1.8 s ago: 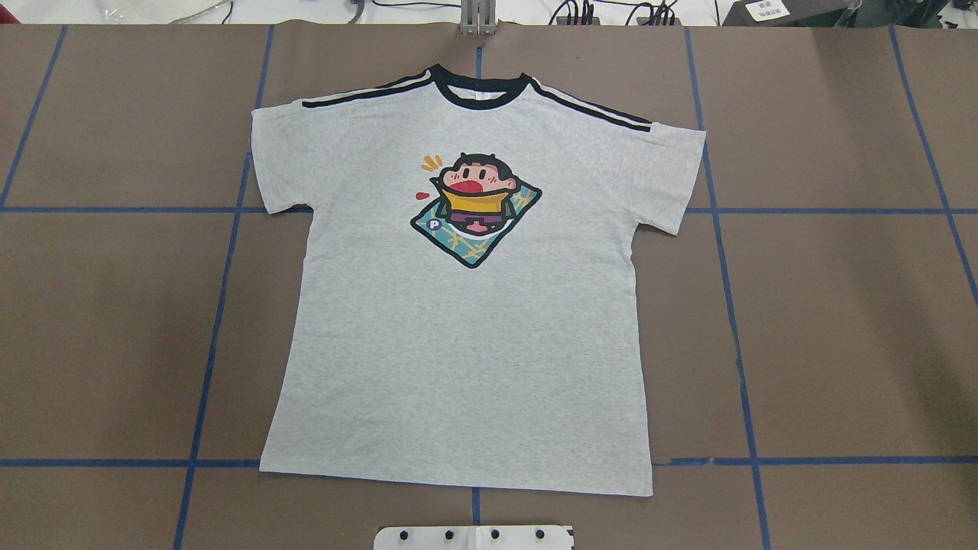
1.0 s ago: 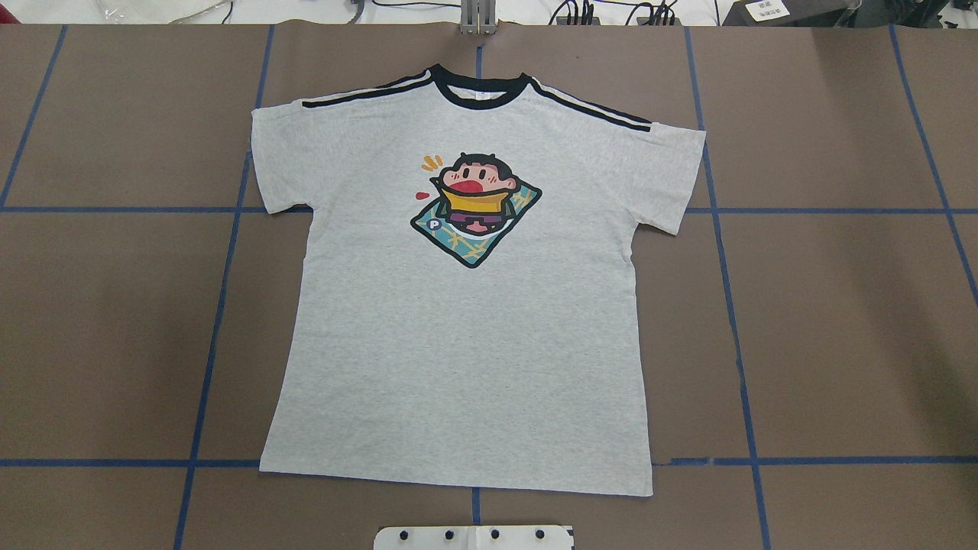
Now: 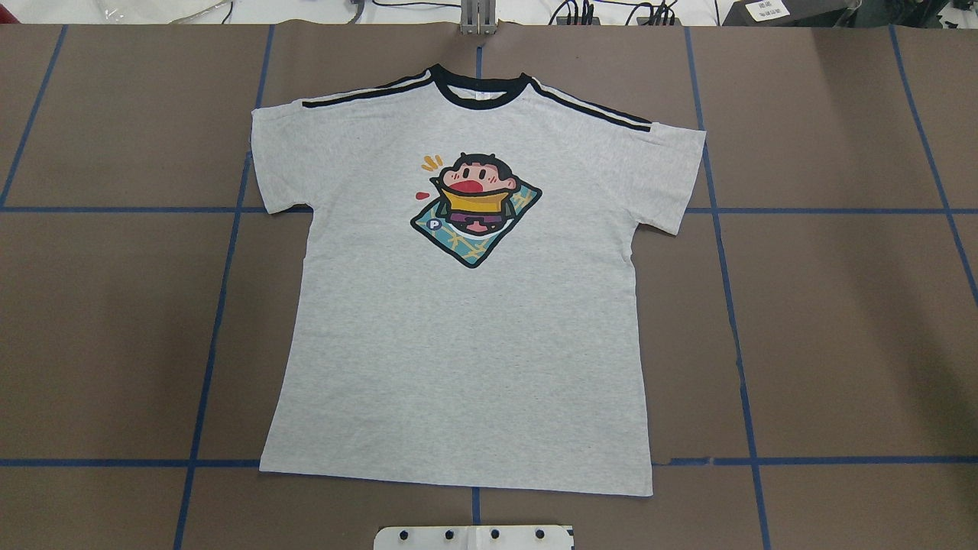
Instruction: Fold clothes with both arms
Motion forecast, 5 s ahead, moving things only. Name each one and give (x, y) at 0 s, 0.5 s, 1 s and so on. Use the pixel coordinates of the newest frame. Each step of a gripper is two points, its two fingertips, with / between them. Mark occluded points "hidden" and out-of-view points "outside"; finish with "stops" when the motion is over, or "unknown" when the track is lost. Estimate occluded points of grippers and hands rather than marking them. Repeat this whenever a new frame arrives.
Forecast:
robot's right gripper: outside outside outside outside outside (879, 152)/(938, 157) (780, 105)/(831, 115) (708, 104)/(756, 116) (679, 113)/(724, 126) (676, 125)/(711, 135) (688, 130)/(704, 134)

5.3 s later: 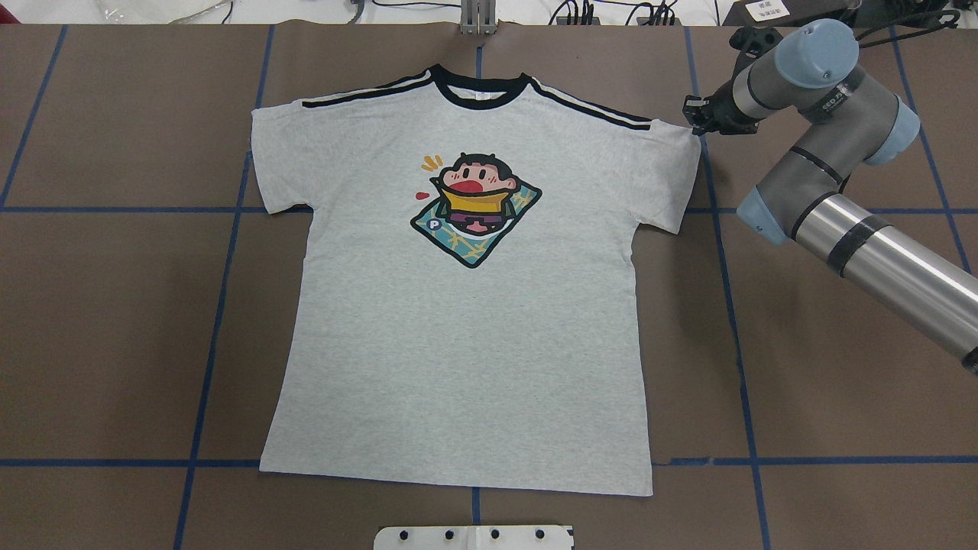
robot's left gripper: outside outside outside outside outside outside (93, 113)/(148, 114) (180, 124)/(232, 123) (220, 117)/(265, 113) (237, 116)/(274, 113) (250, 119)/(271, 117)
robot's right gripper: (696, 130)/(696, 130) (651, 117)/(651, 117) (580, 124)/(580, 124) (578, 117)/(578, 117) (587, 108)/(588, 108) (575, 97)/(598, 106) (609, 97)/(656, 118) (722, 116)/(770, 137) (772, 134)/(821, 154) (784, 141)/(833, 161) (790, 142)/(839, 162)

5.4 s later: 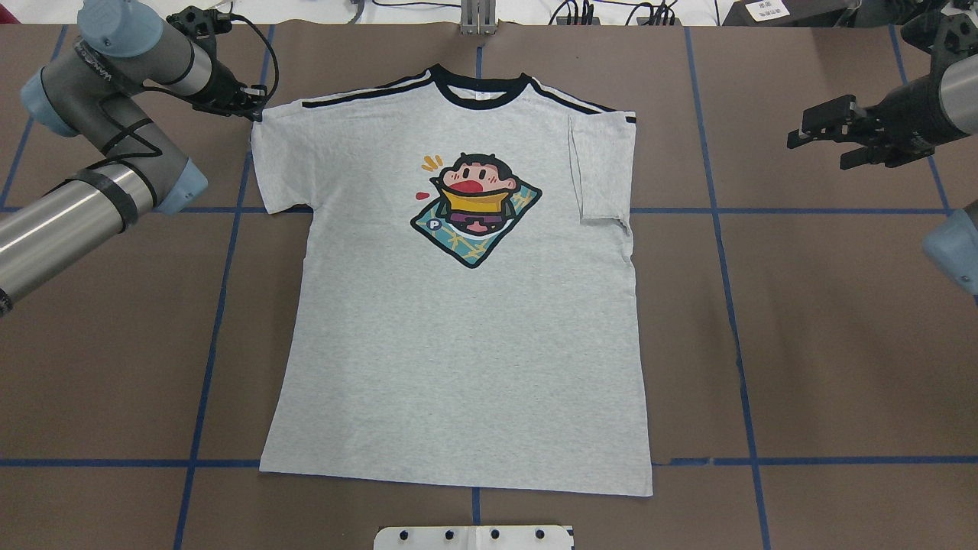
robot's left gripper: (255, 120)/(265, 119) (271, 99)/(272, 99) (346, 109)/(347, 108) (379, 103)/(380, 103) (379, 103)/(392, 100) (380, 114)/(408, 107) (365, 136)/(394, 128) (359, 139)/(390, 131) (354, 142)/(386, 134) stops
robot's right gripper: (790, 143)/(839, 162) (790, 141)/(839, 160) (800, 142)/(850, 161) (810, 149)/(860, 169) (805, 150)/(856, 169) (735, 198)/(785, 219) (651, 310)/(703, 341) (616, 424)/(668, 462) (618, 470)/(665, 507) (621, 473)/(668, 509) (626, 476)/(662, 505)

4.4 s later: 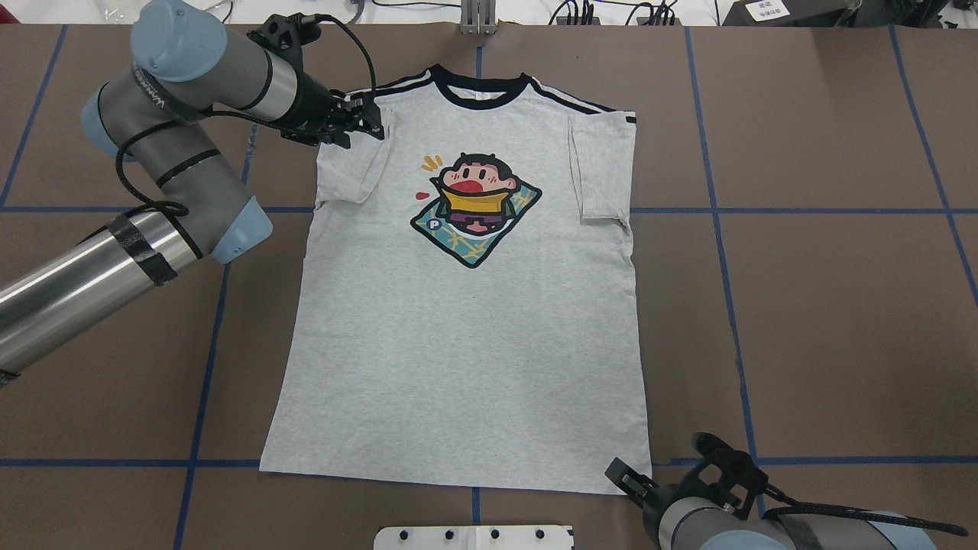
grey printed T-shirt: (469, 290) (469, 290) (469, 290) (471, 292) (478, 299) stops
robot's left gripper: (352, 144)/(383, 135) (350, 145)/(381, 137) (350, 144)/(382, 136) (344, 178)/(376, 166) (313, 310)/(351, 295) (262, 412)/(302, 397) (258, 490)/(300, 470) (261, 507)/(302, 488) (264, 508)/(305, 488) (267, 506)/(302, 490) (284, 499)/(287, 497)
robot's right gripper: (621, 472)/(668, 509) (623, 475)/(665, 507) (640, 490)/(643, 492) (647, 491)/(647, 492) (668, 495)/(669, 496) stops

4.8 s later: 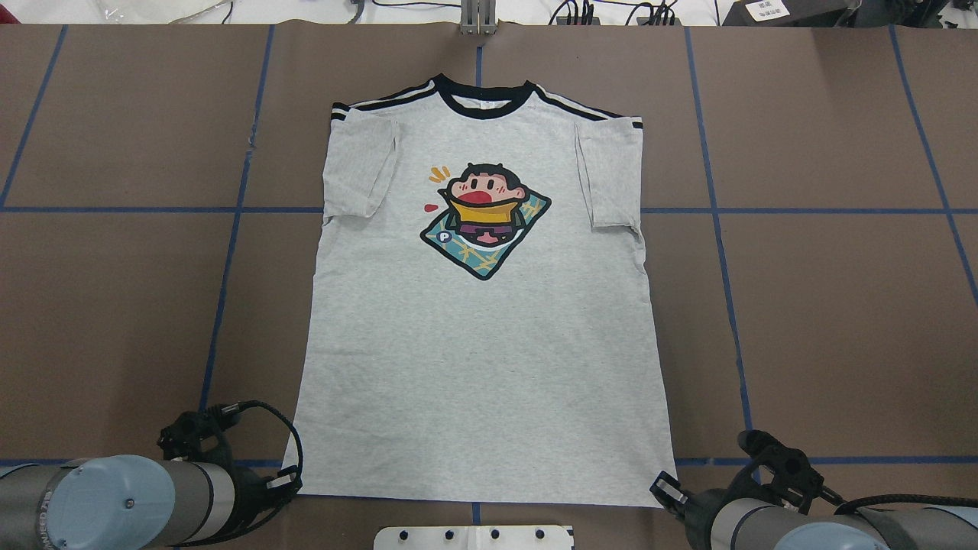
grey printed T-shirt: (481, 304) (485, 308) (488, 313) (491, 317) (491, 271) (488, 227) (484, 210) (480, 202) stops
robot's left gripper: (280, 500)/(290, 495) (287, 497)/(288, 497) (292, 509)/(293, 509) (293, 497)/(294, 496) (325, 310)/(325, 310) (308, 176)/(309, 176) (305, 119)/(305, 119) (314, 114)/(315, 114) (313, 120)/(314, 120) (305, 116)/(321, 111) (305, 107)/(322, 102)
robot's right gripper: (671, 502)/(672, 503) (672, 501)/(672, 502) (695, 500)/(696, 501) (716, 461)/(717, 462) (685, 329)/(685, 330) (668, 221)/(669, 222) (651, 154)/(652, 154) (639, 142)/(640, 142) (636, 139)/(638, 140) (621, 116)/(648, 132) (636, 173)/(667, 195)

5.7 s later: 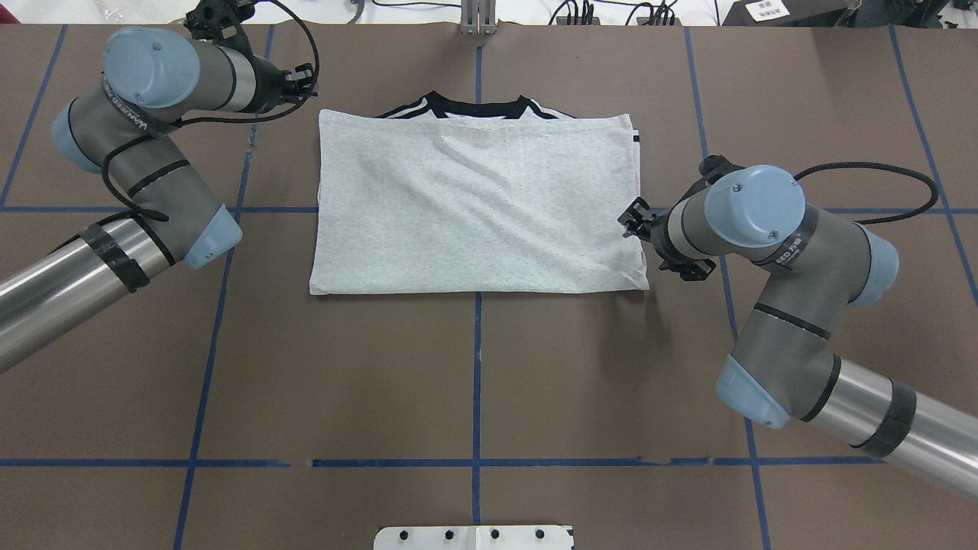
grey printed T-shirt: (478, 199) (478, 199) (478, 199) (483, 205) (505, 231) (531, 283) (549, 329) (559, 372) (562, 382) stops
robot's left gripper: (299, 98)/(315, 92) (301, 98)/(317, 93) (303, 100)/(319, 95) (303, 101)/(319, 95) (315, 108)/(331, 102) (318, 123)/(335, 118) (325, 153)/(341, 145) (343, 239)/(362, 224) (336, 318)/(380, 285) (350, 360)/(397, 327) (352, 368)/(392, 341)
robot's right gripper: (629, 234)/(662, 264) (624, 262)/(658, 290) (632, 275)/(653, 293) (644, 288)/(645, 289) (665, 337)/(666, 338) (670, 429)/(671, 430) (660, 505)/(661, 505) outside outside (650, 429)/(702, 478) (674, 364)/(724, 412)

